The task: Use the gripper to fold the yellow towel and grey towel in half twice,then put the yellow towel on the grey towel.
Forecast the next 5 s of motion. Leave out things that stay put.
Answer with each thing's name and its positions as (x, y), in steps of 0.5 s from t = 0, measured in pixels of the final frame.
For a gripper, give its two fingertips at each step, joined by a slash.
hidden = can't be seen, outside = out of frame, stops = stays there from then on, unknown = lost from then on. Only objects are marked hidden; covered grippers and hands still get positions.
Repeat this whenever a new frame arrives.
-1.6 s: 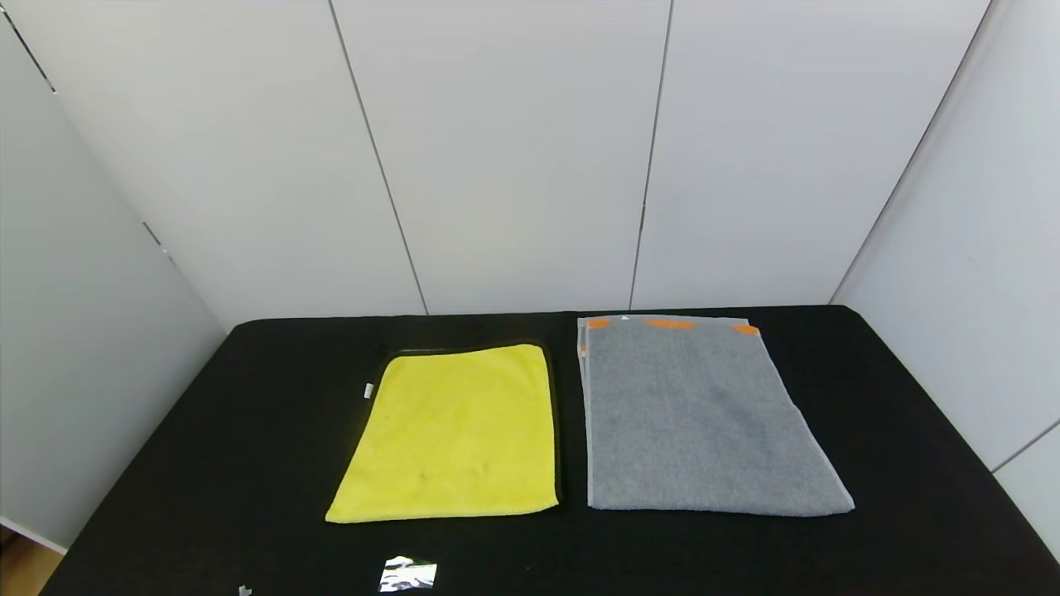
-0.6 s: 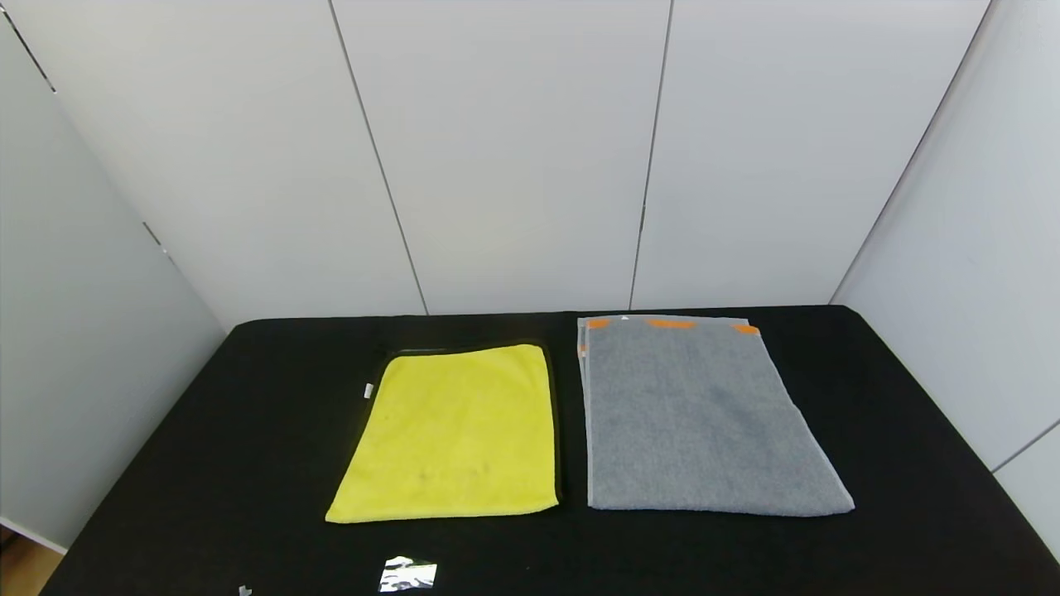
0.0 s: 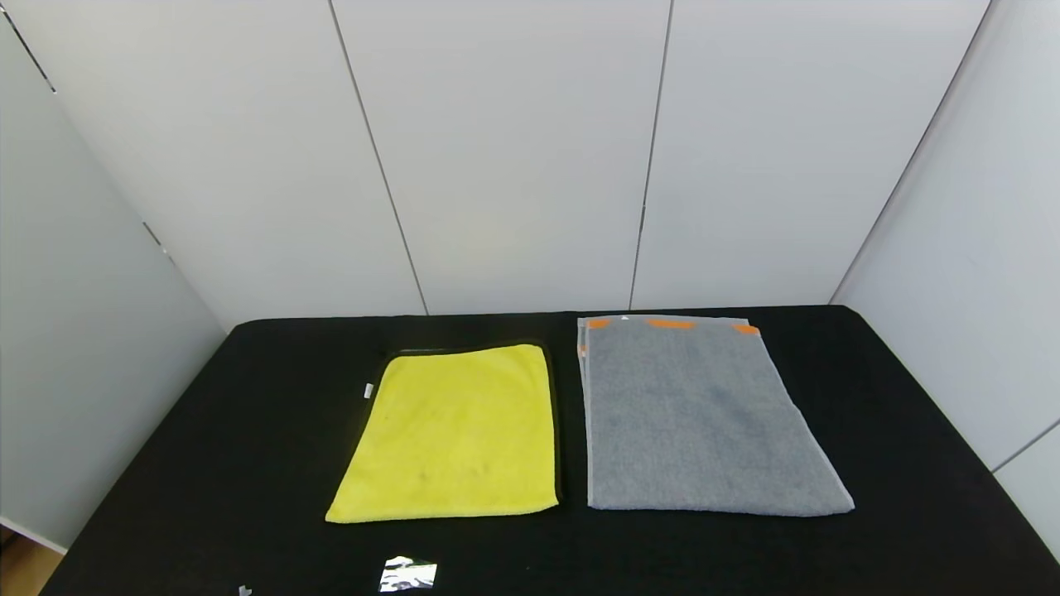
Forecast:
robot's left gripper: outside outside/(61, 559) (91, 383)/(200, 440) (275, 359)/(353, 428) (423, 370)/(490, 444) (508, 418)/(568, 495) (549, 446)/(605, 523) (551, 461)/(603, 536) (571, 457)/(622, 528) (571, 466)/(620, 536) (578, 464)/(626, 532)
robot's right gripper: outside outside outside (1029, 451)/outside (966, 465)/(1058, 437) (929, 482)/(1006, 456) (891, 493)/(957, 468) (859, 509)/(920, 484) (844, 503)/(905, 480) (836, 504)/(893, 481) (828, 498)/(880, 469)

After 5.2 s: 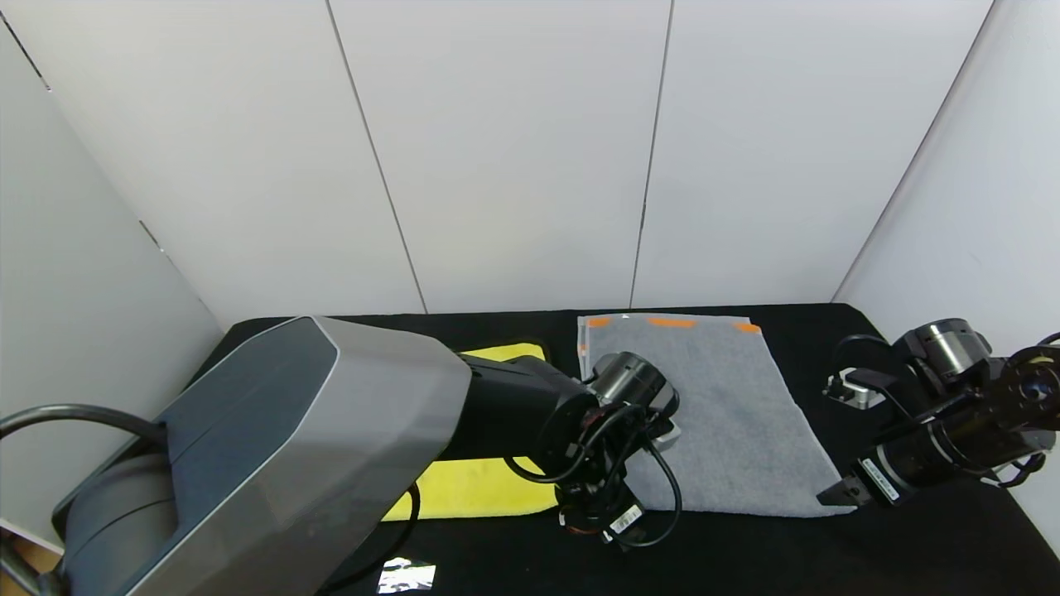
robot's left gripper: (579, 464)/(626, 532) (579, 462)/(626, 529) (578, 461)/(626, 527) (577, 460)/(624, 525) (578, 459)/(625, 523) (580, 462)/(626, 525) (586, 469)/(622, 516) (600, 491)/(603, 494) stops
robot's right gripper: (823, 499)/(873, 469) (817, 515)/(865, 482) (811, 526)/(859, 491) (810, 527)/(858, 492) (809, 525)/(857, 490) (810, 523)/(858, 489) (809, 522)/(856, 488) (809, 522)/(856, 488) (809, 521)/(856, 487) (810, 520)/(854, 488) (826, 510)/(835, 503)

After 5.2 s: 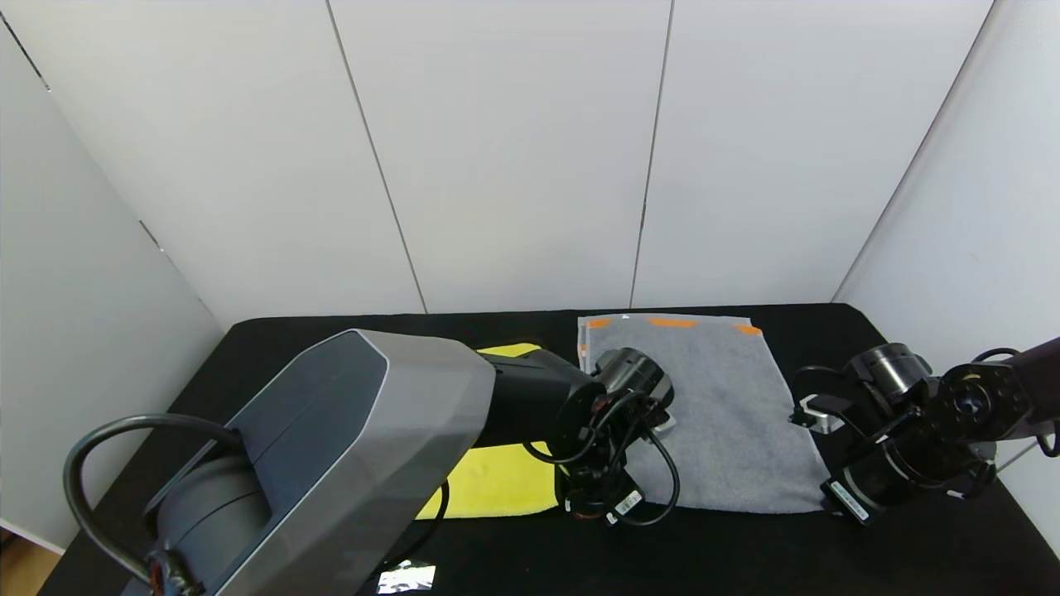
grey towel with orange stripes: (702, 419) (702, 419) (704, 429) (709, 451) (706, 458) (703, 458) (701, 433) (699, 427) (694, 423) (691, 419) (688, 415)
robot's left gripper: (600, 485)/(602, 488) (595, 490)/(597, 494) (582, 500)/(585, 504) (571, 528)/(573, 532) (567, 553)/(570, 558) (570, 524)/(573, 528) (583, 448)/(587, 451) (581, 418)/(584, 421) (579, 403)/(582, 405) (574, 385)/(577, 387) (571, 383)/(574, 385)
robot's right gripper: (829, 508)/(832, 505) (831, 506)/(835, 504) (846, 520)/(850, 518) (873, 548)/(876, 545) (893, 575)/(897, 572) (888, 543)/(892, 541) (876, 483)/(880, 482) (852, 448)/(856, 447) (822, 431)/(825, 430) (804, 414)/(808, 414) (793, 407)/(797, 407)

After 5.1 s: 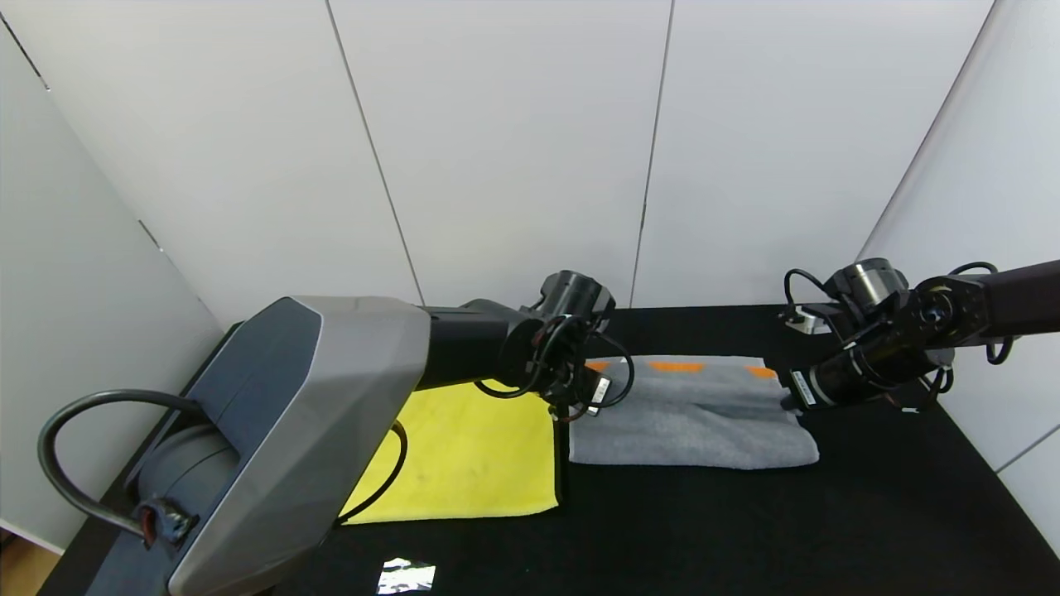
grey towel with orange stripes: (687, 414) (686, 412) (686, 412) (686, 412) (686, 412) (686, 412) (686, 413) (686, 414) (701, 418) (717, 422) (710, 419)
robot's left gripper: (571, 384)/(574, 386) (556, 376)/(591, 393) (545, 375)/(596, 398) (520, 381)/(580, 410) (501, 385)/(566, 418) (489, 373)/(558, 407) (480, 370)/(550, 402) (478, 370)/(549, 402) (473, 368)/(545, 399) (464, 365)/(537, 396) (457, 359)/(530, 390)
robot's right gripper: (791, 408)/(797, 407) (773, 408)/(810, 405) (768, 409)/(819, 408) (777, 430)/(842, 438) (773, 434)/(843, 457) (767, 440)/(838, 466) (764, 441)/(819, 462) (787, 450)/(792, 452) (801, 444)/(806, 446) (831, 440)/(838, 441) (803, 421)/(809, 421)

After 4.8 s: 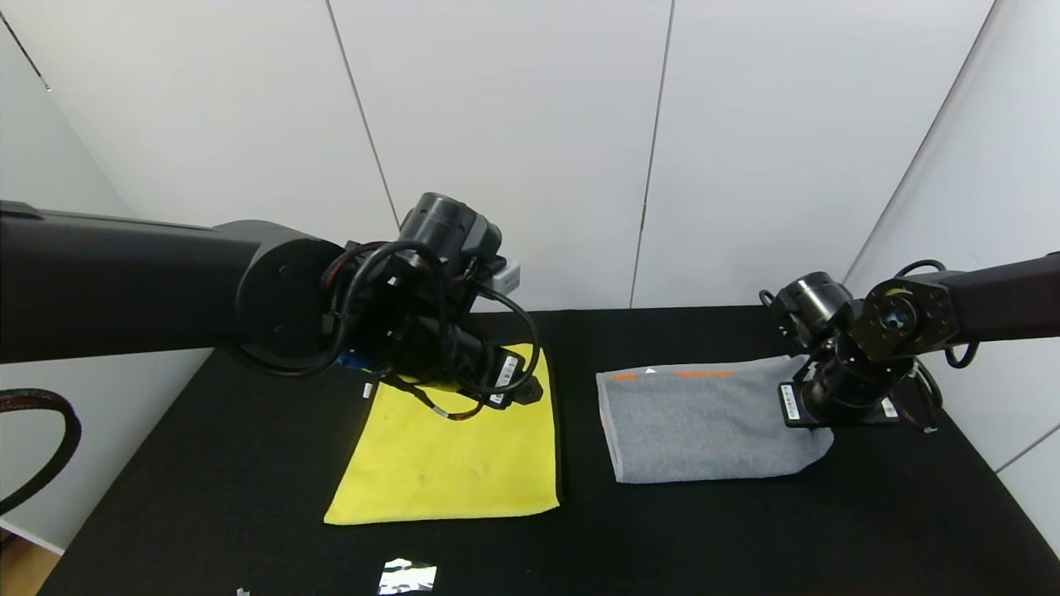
grey towel with orange stripes: (717, 421) (700, 416) (682, 416) (673, 417) stops
robot's left gripper: (460, 362)/(533, 393) (452, 355)/(526, 384) (446, 350)/(520, 378) stops
robot's right gripper: (817, 428)/(823, 428) (773, 410)/(779, 409) (723, 410)/(729, 409) (679, 426)/(685, 424) (659, 444)/(664, 443) (628, 459)/(666, 448) (607, 448)/(664, 440) (633, 420)/(698, 415) (662, 425)/(732, 419) (653, 450)/(724, 440) (641, 455)/(712, 446)

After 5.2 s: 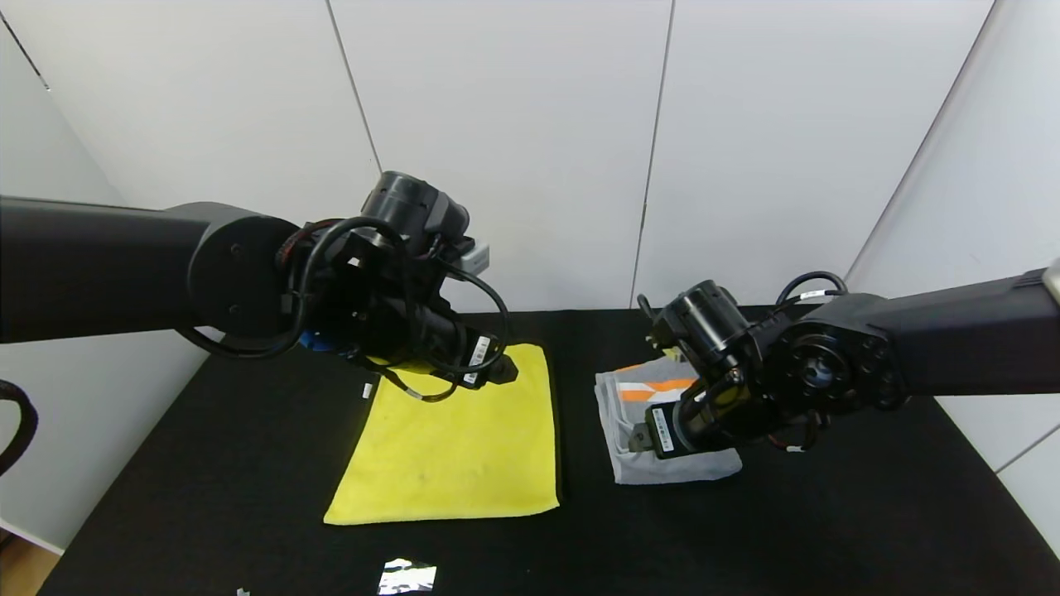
robot's left gripper: (435, 347)/(510, 374) (395, 355)/(468, 384) (341, 386)/(405, 430) (299, 434)/(355, 484) (297, 476)/(347, 528) (309, 492)/(355, 542) (317, 496)/(362, 543) (322, 489)/(367, 534) (326, 489)/(370, 532) stops
robot's right gripper: (637, 448)/(709, 438) (629, 447)/(698, 419) (597, 462)/(660, 418) (553, 493)/(615, 439) (529, 521)/(589, 462) (519, 528)/(577, 470) (515, 530)/(572, 474) (518, 520)/(575, 469) stops

